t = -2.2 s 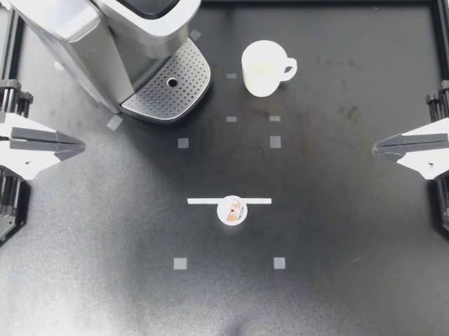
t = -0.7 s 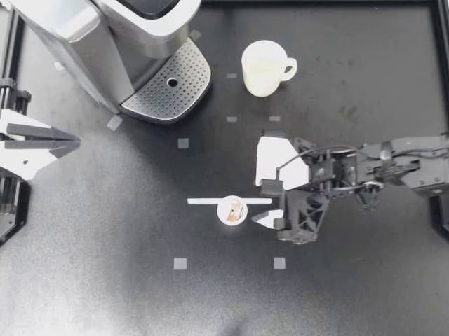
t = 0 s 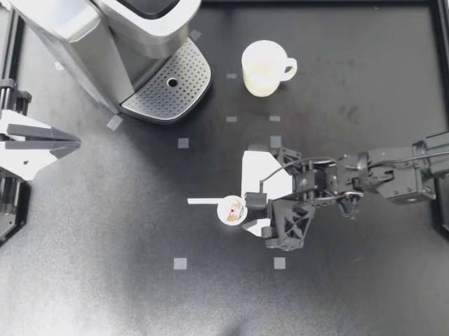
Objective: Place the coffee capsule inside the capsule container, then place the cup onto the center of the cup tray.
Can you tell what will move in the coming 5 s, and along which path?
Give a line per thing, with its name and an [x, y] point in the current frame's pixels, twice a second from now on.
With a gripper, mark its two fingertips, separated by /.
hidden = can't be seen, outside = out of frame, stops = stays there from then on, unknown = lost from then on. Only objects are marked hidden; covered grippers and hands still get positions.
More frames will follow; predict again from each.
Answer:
coffee capsule: [232, 211] [232, 211] [231, 211] [233, 205] [237, 189] [246, 192] [253, 195] [253, 195] [253, 195] [253, 195] [248, 190]
robot's left gripper: [75, 141]/[74, 150] [75, 142]/[75, 150] [75, 142]/[75, 150] [78, 143]/[77, 151] [149, 134]/[150, 141] [152, 90]/[153, 97] [174, 69]/[175, 74] [177, 64]/[177, 68] [172, 45]/[173, 49] [166, 34]/[167, 38] outside
robot's right gripper: [247, 233]/[249, 185] [238, 233]/[239, 186] [232, 233]/[233, 187] [231, 224]/[232, 194] [242, 204]/[242, 169] [251, 208]/[251, 174] [259, 210]/[258, 177] [259, 211]/[258, 177] [259, 211]/[258, 178] [259, 211]/[258, 178] [254, 207]/[254, 172]

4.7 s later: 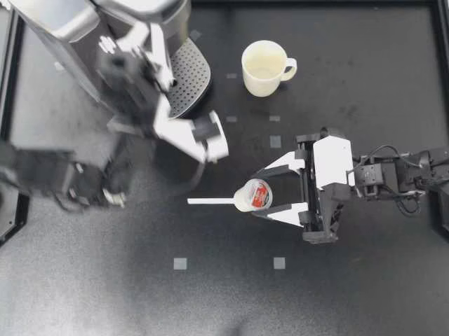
coffee capsule: [253, 195] [244, 187] [235, 178] [231, 133] [226, 68] [199, 20] [189, 11] [184, 13] [178, 14] [176, 15] [174, 15]
silver coffee machine lid: [145, 7] [143, 6] [134, 4] [126, 2] stops
robot's left gripper: [158, 18]/[160, 22] outside outside outside outside outside outside outside outside outside outside
robot's right gripper: [259, 211]/[258, 178] [254, 204]/[253, 168] [242, 195]/[242, 157] [239, 188]/[239, 148] [236, 65]/[248, 27] [199, 30]/outside [188, 18]/outside [180, 25]/outside [172, 35]/outside [180, 35]/outside [220, 51]/outside

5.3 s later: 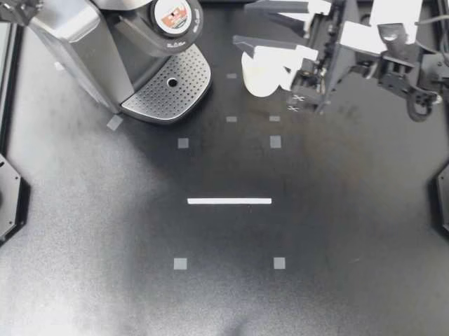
silver coffee machine lid: [123, 1] [131, 4] [145, 8] [146, 10] [149, 12] stops
robot's left gripper: outside outside outside outside [168, 2]/[171, 8] outside outside/[128, 0] outside outside outside outside
robot's right gripper: [239, 42]/[253, 3] [250, 42]/[264, 3] [264, 40]/[277, 1] [268, 44]/[281, 5] [281, 46]/[294, 6] [284, 51]/[298, 13] [310, 37]/outside [307, 57]/[305, 19] [300, 69]/[299, 32] [292, 82]/[291, 47] [291, 83]/[292, 49]

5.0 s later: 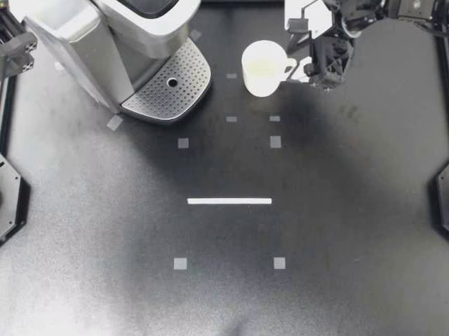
cream mug: [266, 68] [266, 68] [257, 68] [230, 68] [203, 69] [187, 69] [179, 68] [176, 68] [175, 71] stops
robot's right gripper: [292, 83]/[292, 49] [290, 80]/[290, 62] [290, 72]/[290, 67] [251, 75]/[251, 69] [227, 70]/[227, 64] [212, 72]/[212, 66] [204, 73]/[204, 67] [201, 72]/[201, 66] [202, 85]/[201, 55] [228, 85]/[228, 55] [257, 100]/[259, 76]

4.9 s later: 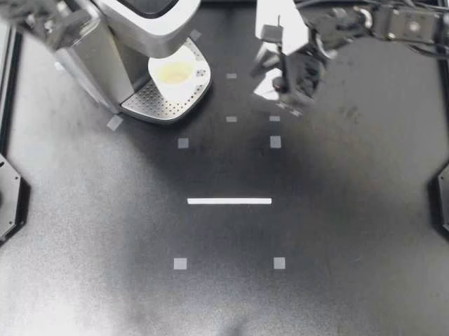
robot's left gripper: outside outside outside outside outside outside outside outside outside outside [163, 24]/[166, 32]
robot's right gripper: [252, 97]/[255, 71] [277, 110]/[278, 93] [277, 109]/[279, 92] [277, 109]/[279, 92] [277, 109]/[279, 93] [277, 108]/[278, 91] [277, 108]/[278, 91] [277, 108]/[278, 91] [277, 109]/[278, 92] [275, 103]/[277, 86] [268, 115]/[270, 99]

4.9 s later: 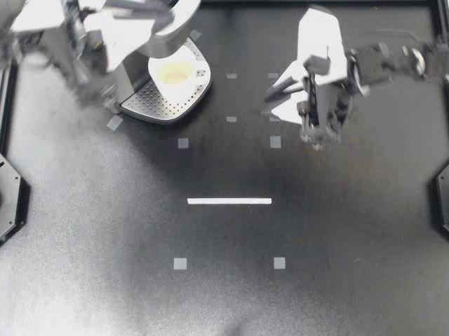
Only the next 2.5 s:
robot's left gripper: [168, 13]/[171, 21] [155, 66]/[156, 74] [152, 86]/[153, 94] [157, 97]/[158, 104] [160, 99]/[161, 106] [161, 101]/[162, 108]
robot's right gripper: [267, 113]/[269, 95] [277, 122]/[279, 109] [292, 123]/[293, 119] [300, 119]/[301, 115] [305, 115]/[306, 111] [305, 112]/[306, 108]

